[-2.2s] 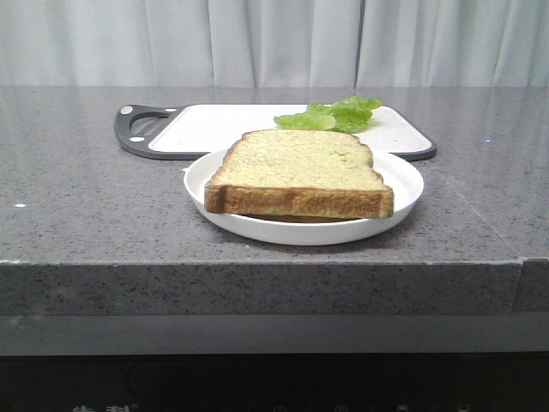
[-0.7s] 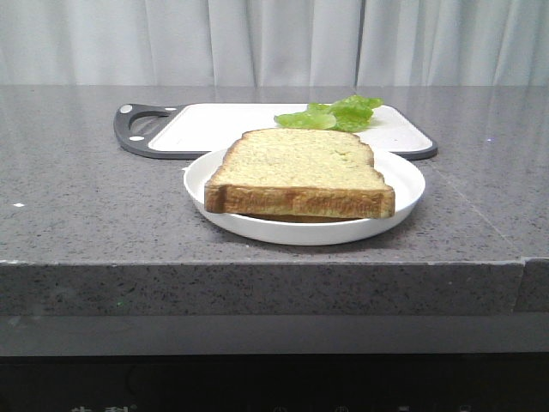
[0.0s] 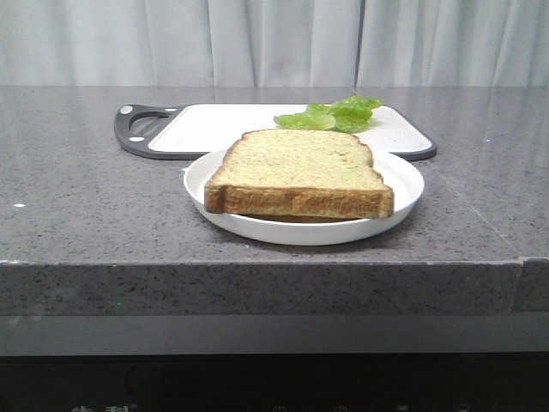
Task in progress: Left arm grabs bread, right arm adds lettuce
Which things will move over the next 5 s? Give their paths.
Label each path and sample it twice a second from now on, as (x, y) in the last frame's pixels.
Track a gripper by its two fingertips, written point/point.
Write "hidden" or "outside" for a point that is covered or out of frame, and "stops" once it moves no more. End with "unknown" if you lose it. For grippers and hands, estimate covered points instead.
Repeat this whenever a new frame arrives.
slice of bread: (299, 174) (299, 174) (299, 174) (299, 174) (299, 174) (299, 174) (299, 174) (298, 173) (269, 139) (150, 99) (71, 106)
left gripper: outside outside outside outside (251, 93)/(183, 125) (256, 115)/(195, 141) (261, 139)/(208, 158) (263, 153)/(222, 165) (239, 107)/(212, 116) (123, 53)/(97, 63) (38, 58)/(14, 70)

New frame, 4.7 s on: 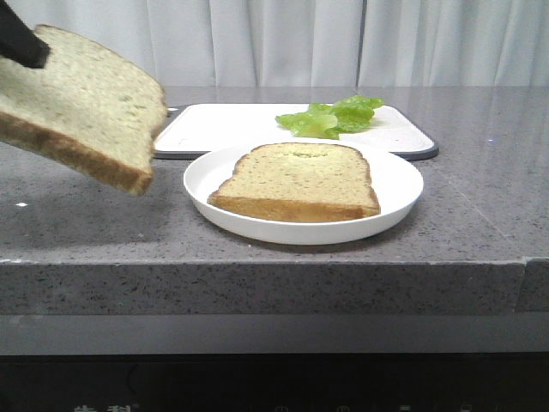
green lettuce leaf: (331, 118) (331, 118) (331, 118) (331, 118) (331, 118) (329, 118) (329, 104) (330, 81) (325, 71) (316, 79) (312, 117)
right gripper: outside outside (525, 29)/(547, 17) (410, 50)/(458, 38) (345, 97)/(384, 88) (345, 118)/(366, 114) (349, 108)/(362, 106) (355, 79)/(366, 78) (355, 66)/(367, 67) (353, 72)/(367, 75) (350, 110)/(365, 114)

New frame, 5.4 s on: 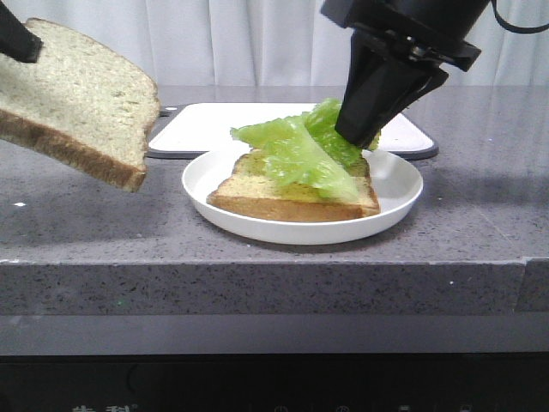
slice of bread: (69, 106) (69, 106) (69, 106) (69, 106) (69, 106) (69, 106) (126, 41) (239, 38) (303, 89) (305, 129) (299, 134)
green lettuce leaf: (309, 147) (306, 152) (303, 157) (303, 158) (303, 158) (303, 158) (303, 158) (303, 158) (303, 160) (302, 166) (302, 166)
left gripper: (36, 56)/(12, 69) (36, 56)/(12, 69) (36, 56)/(12, 69) (36, 56)/(12, 69) (36, 56)/(12, 69) (36, 56)/(12, 69) outside outside (269, 53)/(235, 69) (266, 99)/(229, 119) (268, 80)/(214, 132)
right gripper: (348, 139)/(364, 144) (358, 88)/(380, 94) (369, 37)/(397, 43) outside outside outside outside outside outside outside outside

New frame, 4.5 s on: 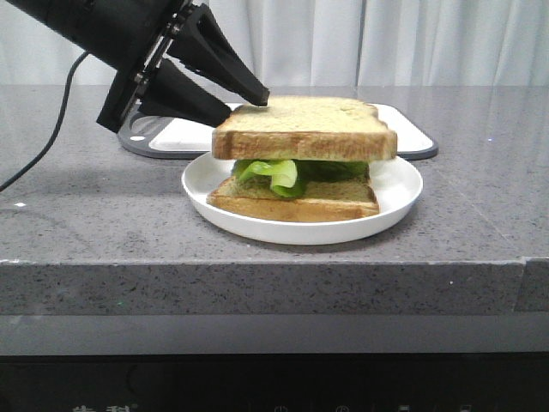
left gripper: (266, 100)/(229, 119) (268, 80)/(214, 132) (217, 66)/(183, 97) (173, 70)/(149, 85) (92, 59)/(78, 65) (6, 36)/(0, 45) outside outside outside outside outside

